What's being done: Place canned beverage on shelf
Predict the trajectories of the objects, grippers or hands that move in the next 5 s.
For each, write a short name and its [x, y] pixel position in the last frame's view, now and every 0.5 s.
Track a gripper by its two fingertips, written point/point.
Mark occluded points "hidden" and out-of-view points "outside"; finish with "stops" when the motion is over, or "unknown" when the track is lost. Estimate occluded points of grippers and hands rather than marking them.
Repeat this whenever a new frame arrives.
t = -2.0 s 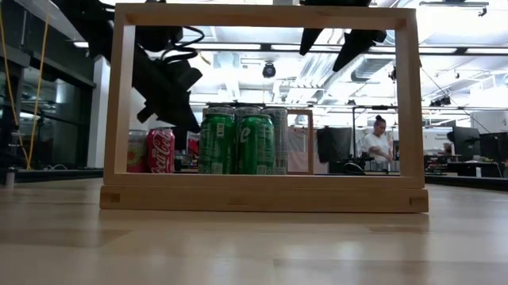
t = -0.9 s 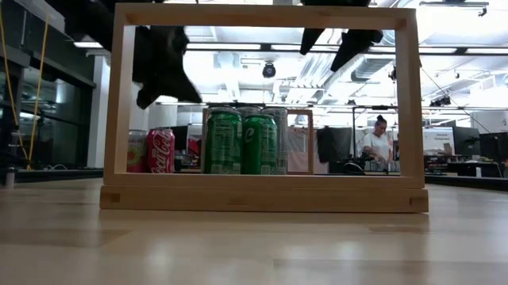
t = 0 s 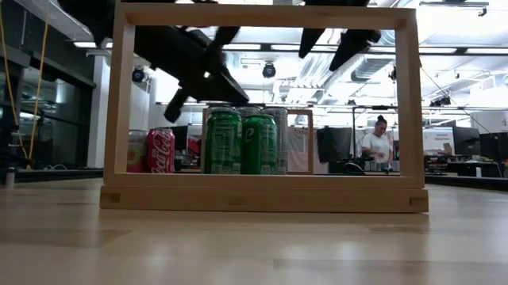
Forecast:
robot's left gripper: [250, 103]/[250, 103] [256, 124]/[256, 124] [249, 132]/[249, 132] [258, 119]/[258, 119] [231, 75]/[235, 70] [216, 106]/[238, 81] [202, 115]/[230, 93] [210, 118]/[240, 100] [213, 126]/[244, 111] [210, 134]/[243, 122] [212, 134]/[242, 124]

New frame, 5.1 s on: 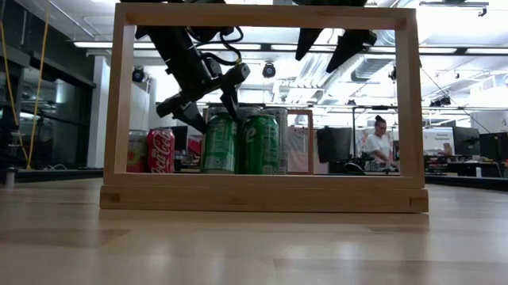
green Sprite can: [219, 145] [219, 135] [216, 124] [213, 132] [214, 139] [216, 144] stops
wooden shelf: [264, 112] [264, 112] [264, 112] [264, 112] [264, 112] [252, 114] stops
robot's left gripper: [214, 134]/[240, 125] [214, 126]/[238, 117] [208, 96]/[232, 93] [205, 114]/[229, 107] [207, 119]/[230, 114] [210, 128]/[234, 124] [208, 128]/[239, 123] [210, 108]/[240, 100] [196, 35]/[218, 13] [167, 4]/outside [170, 10]/outside
robot's right gripper: [298, 61]/[327, 72] [298, 61]/[326, 72] [298, 60]/[326, 72] [297, 60]/[326, 73] [297, 60]/[326, 73] [297, 59]/[325, 73] [297, 59]/[325, 73] [297, 59]/[325, 73] [298, 56]/[322, 74] [332, 131]/[344, 135] [286, 151]/[287, 152]

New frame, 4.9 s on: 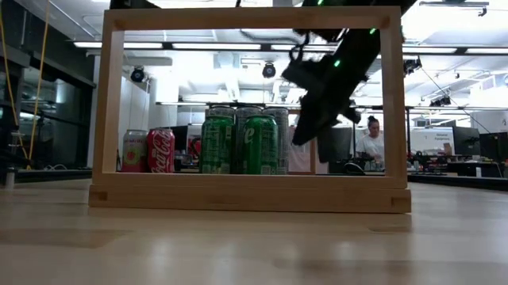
green Sprite can: [260, 147] [260, 147] [259, 147] [259, 147] [259, 147] [255, 148] [250, 148] stops
robot's left gripper: [170, 10]/outside [170, 10]/outside [170, 10]/outside [170, 10]/outside [170, 10]/outside [170, 11]/outside [170, 11]/outside [170, 11]/outside [170, 11]/outside [170, 15]/outside [184, 21]/outside
robot's right gripper: [294, 145]/[295, 146] [274, 157]/[274, 157] [261, 154]/[261, 154] [254, 153]/[254, 153] [274, 178]/[274, 178] [270, 186]/[270, 186] [261, 178]/[261, 178] [258, 178]/[258, 178] [258, 177]/[258, 177] [302, 155]/[302, 155] [328, 52]/[328, 52]

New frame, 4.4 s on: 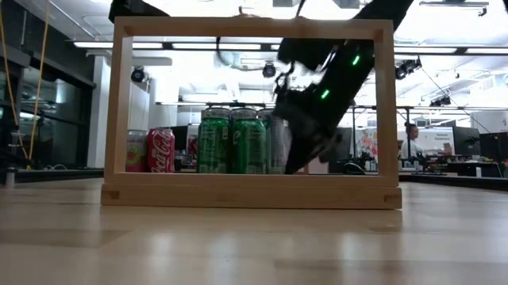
robot's left gripper: [171, 13]/outside [179, 13]/outside [189, 25]/outside [155, 30]/outside [33, 55]/[67, 16] outside outside outside outside outside outside
robot's right gripper: [289, 171]/[289, 171] [330, 80]/[330, 80] outside outside [325, 4]/[325, 4] [325, 4]/[325, 5] [326, 16]/[326, 16] [327, 20]/[327, 20] [327, 21]/[327, 21] [327, 23]/[327, 23] [328, 25]/[328, 25]

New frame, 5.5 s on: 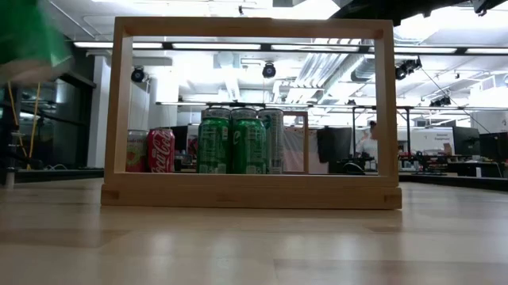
green Sprite can: [22, 38] hidden [226, 6] hidden hidden hidden hidden hidden hidden [360, 8] hidden
robot's left gripper: [4, 23]/[34, 5] outside outside outside outside outside outside outside outside [192, 19]/outside outside
robot's right gripper: [327, 21]/[327, 21] outside outside outside outside outside outside outside outside/[316, 1] outside/[339, 37] outside

